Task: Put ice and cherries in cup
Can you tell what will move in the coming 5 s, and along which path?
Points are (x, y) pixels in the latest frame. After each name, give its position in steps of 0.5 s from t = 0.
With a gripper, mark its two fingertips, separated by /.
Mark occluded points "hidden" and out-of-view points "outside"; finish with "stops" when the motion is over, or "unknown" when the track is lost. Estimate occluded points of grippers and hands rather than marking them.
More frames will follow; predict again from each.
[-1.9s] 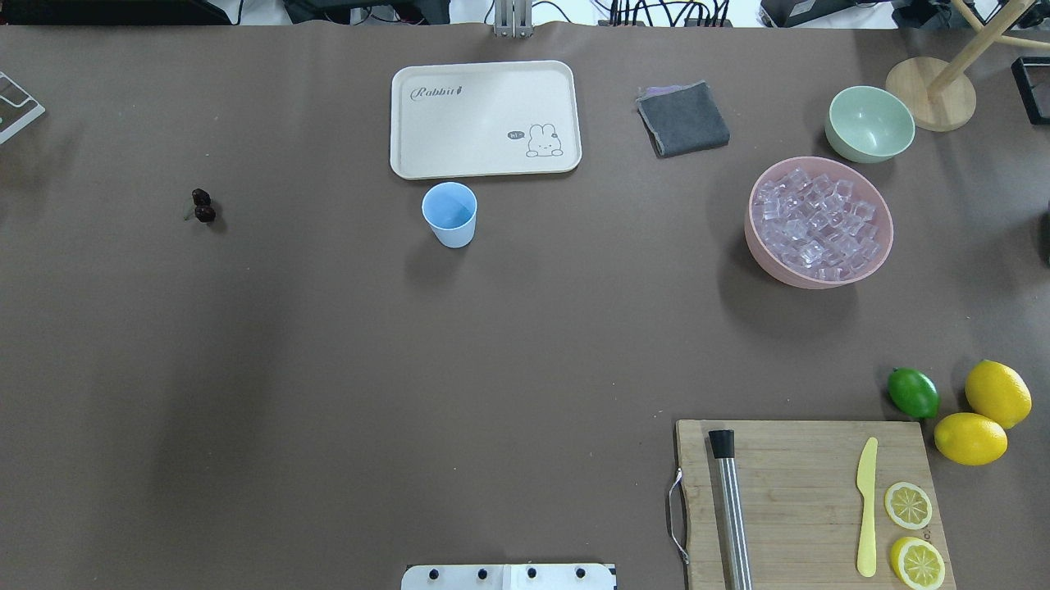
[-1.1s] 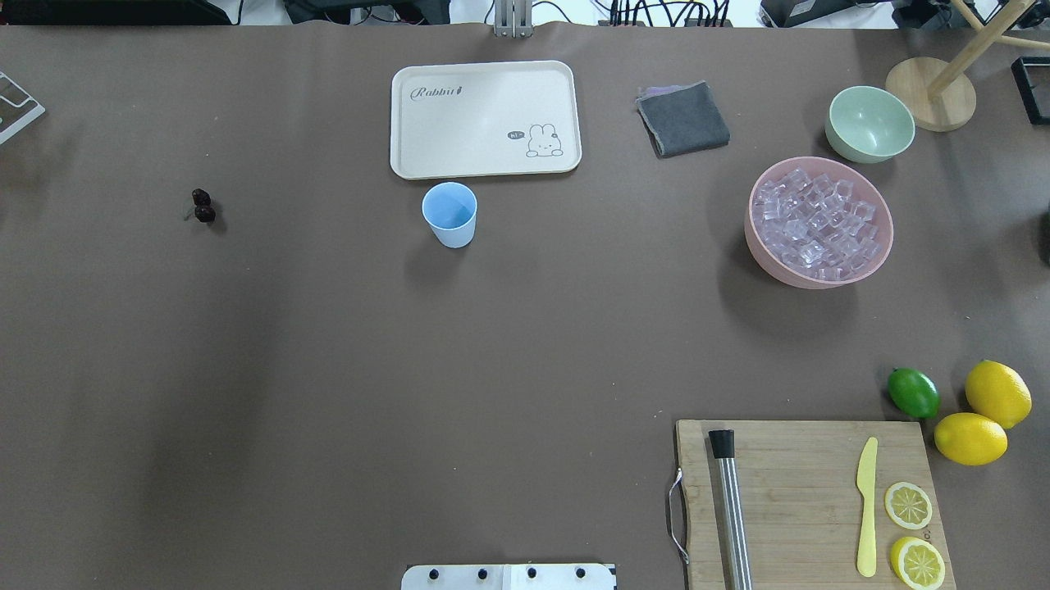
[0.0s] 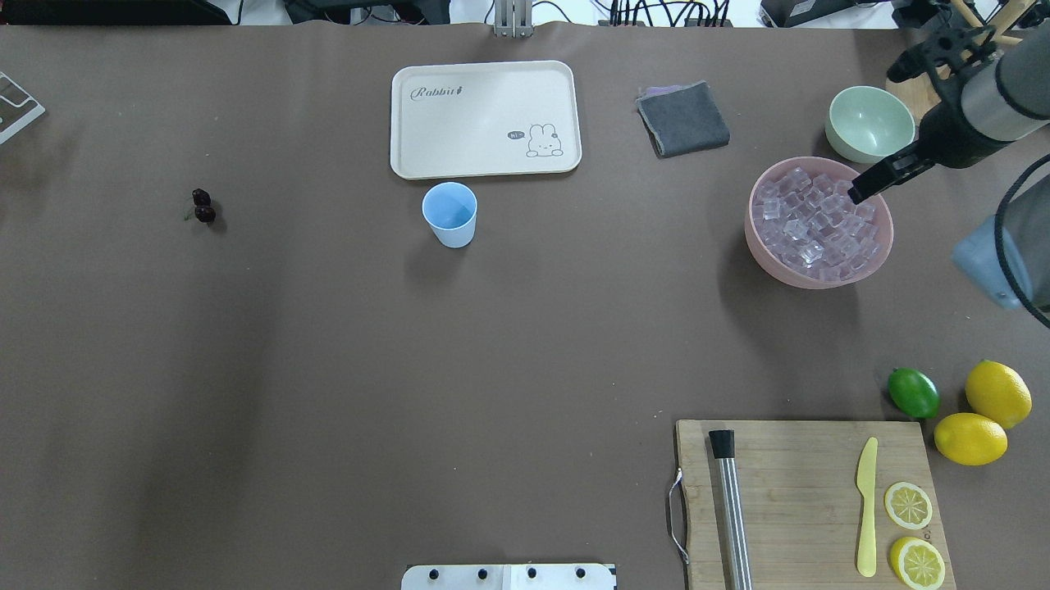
clear ice cube: (810, 252) (810, 252) (810, 252) (810, 252) (810, 252) (811, 252) (812, 251) (813, 250) (814, 250) (801, 246) (690, 221)
robot's right gripper: (848, 199)/(901, 173) (811, 227)/(858, 202) (802, 243)/(838, 222) (805, 245)/(830, 230) (804, 246)/(827, 233) (805, 248)/(822, 238) (810, 245)/(821, 238) (809, 248)/(832, 235) (813, 248)/(832, 238) (809, 239)/(823, 232) (740, 195)/(757, 191)

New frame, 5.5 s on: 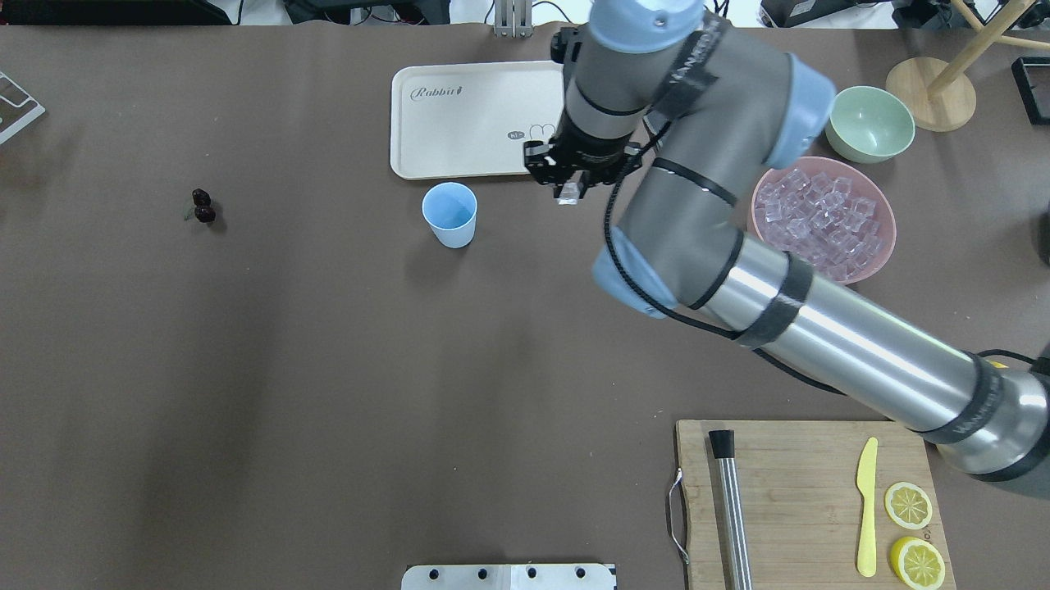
clear ice cube: (568, 193) (516, 197) (465, 200) (445, 210) (451, 220) stops
robot's right gripper: (563, 188)/(582, 188) (455, 180)/(474, 182) (437, 184)/(455, 187) (427, 185)/(465, 191) (500, 208)/(565, 206) (704, 209)/(764, 194) (813, 227)/(870, 204) (826, 238)/(875, 216) (826, 242)/(866, 222) (830, 246)/(859, 231) (833, 246)/(859, 232)

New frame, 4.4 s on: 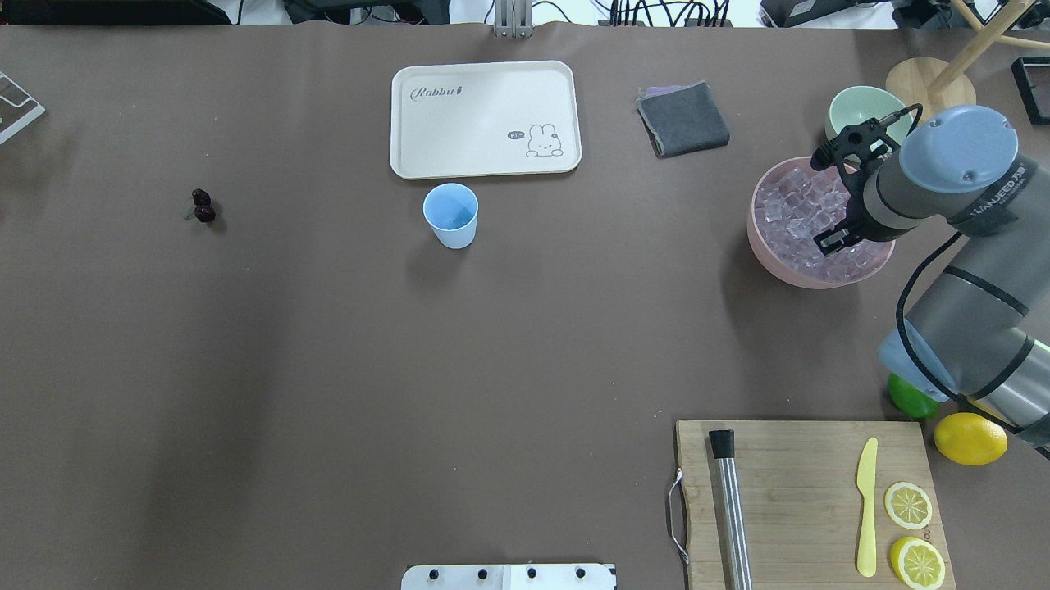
clear ice cube: (832, 256) (832, 256) (812, 248) (755, 225) (672, 205) (515, 203) (454, 194) (448, 202) (449, 211) stops
robot's right gripper: (830, 245)/(859, 230) (832, 246)/(859, 232) (839, 241)/(854, 233) (828, 226)/(844, 218) (665, 198)/(682, 195) (455, 192)/(473, 194) (445, 173)/(463, 175) (438, 177)/(457, 180) (439, 185)/(489, 189) (606, 194)/(667, 186) (769, 209)/(825, 183)

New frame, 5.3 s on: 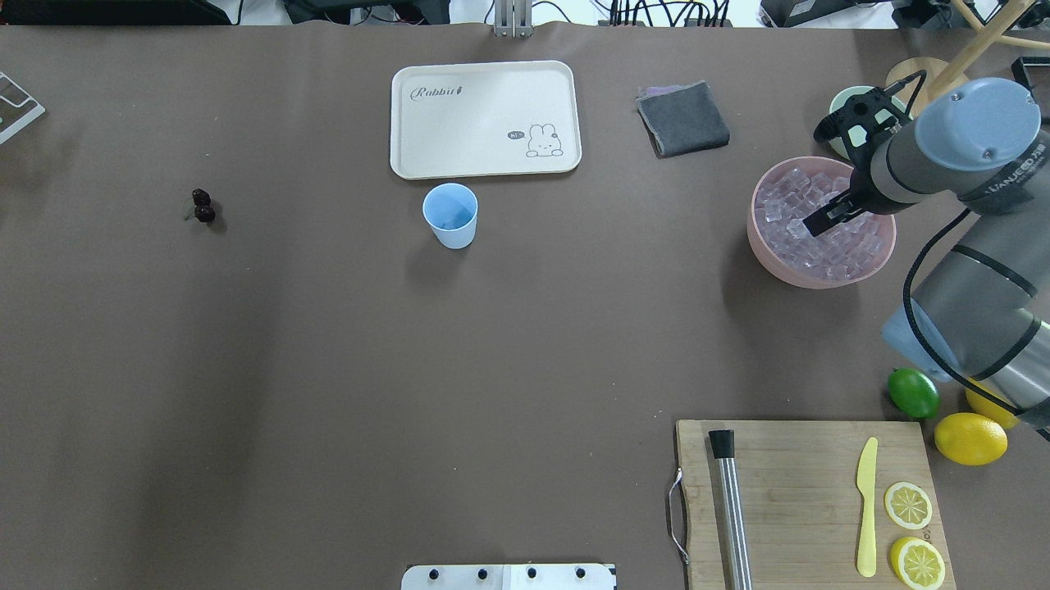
clear ice cube: (827, 259) (827, 259) (827, 259) (827, 259) (827, 259) (827, 259) (794, 240) (752, 223) (622, 218) hidden hidden
robot's right gripper: (815, 221)/(871, 190) (832, 223)/(883, 189) (827, 229)/(868, 200) (838, 229)/(864, 211) (835, 236)/(859, 219) (836, 237)/(855, 222) (836, 229)/(851, 218) (749, 213)/(765, 204) (577, 215)/(596, 212) (474, 214)/(493, 214) (448, 199)/(466, 200)

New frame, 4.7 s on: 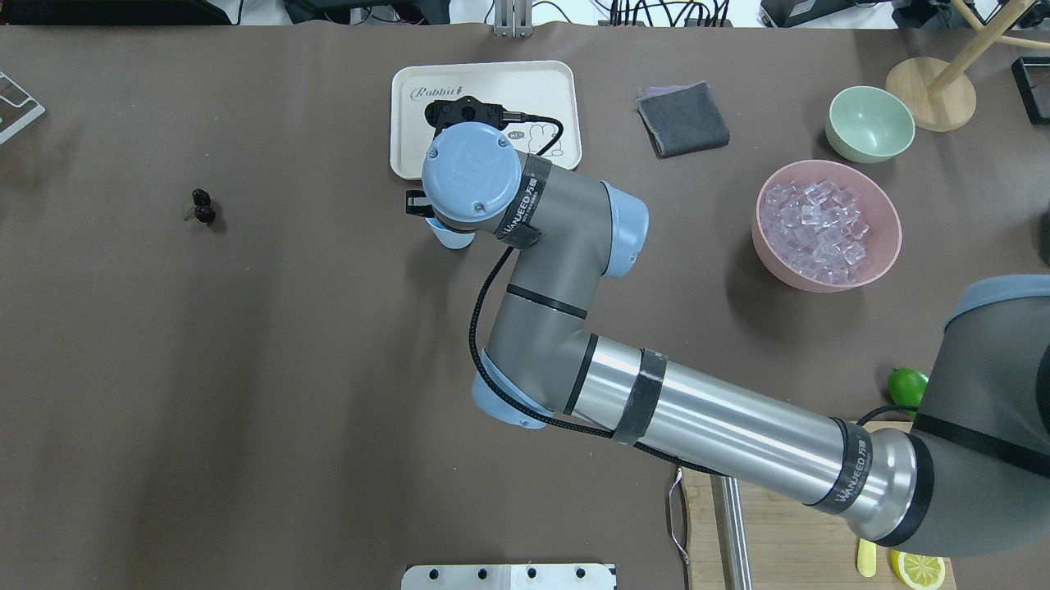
robot's left gripper: outside outside outside outside (58, 87)/(117, 94) (100, 106)/(159, 112) (143, 132)/(201, 139) (163, 166)/(218, 175) (177, 190)/(229, 198) (173, 190)/(227, 192) (172, 189)/(224, 190)
robot's right gripper: (455, 207)/(474, 208) (448, 195)/(466, 196) (427, 186)/(482, 191) (543, 138)/(605, 144) (772, 78)/(834, 75) (931, 117)/(988, 100) outside outside outside outside outside

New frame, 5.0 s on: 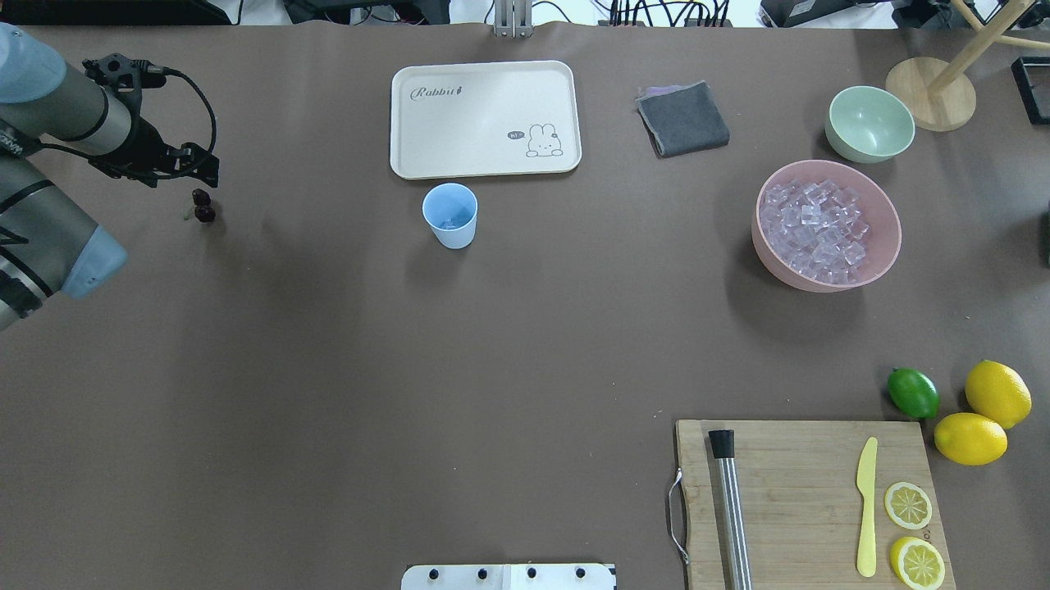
pair of dark cherries: (202, 206) (202, 206) (208, 208) (214, 197) (238, 165) (326, 134) (408, 155) (441, 186) (451, 208) stops
robot's left gripper: (172, 189)/(224, 190) (189, 202)/(236, 205) (208, 214)/(240, 217) (216, 208)/(232, 211) (240, 171)/(256, 172) (325, 137)/(342, 135) (419, 162)/(437, 157) (440, 206)/(457, 201) (442, 216)/(465, 210) (389, 208)/(447, 195) (188, 173)/(251, 163)

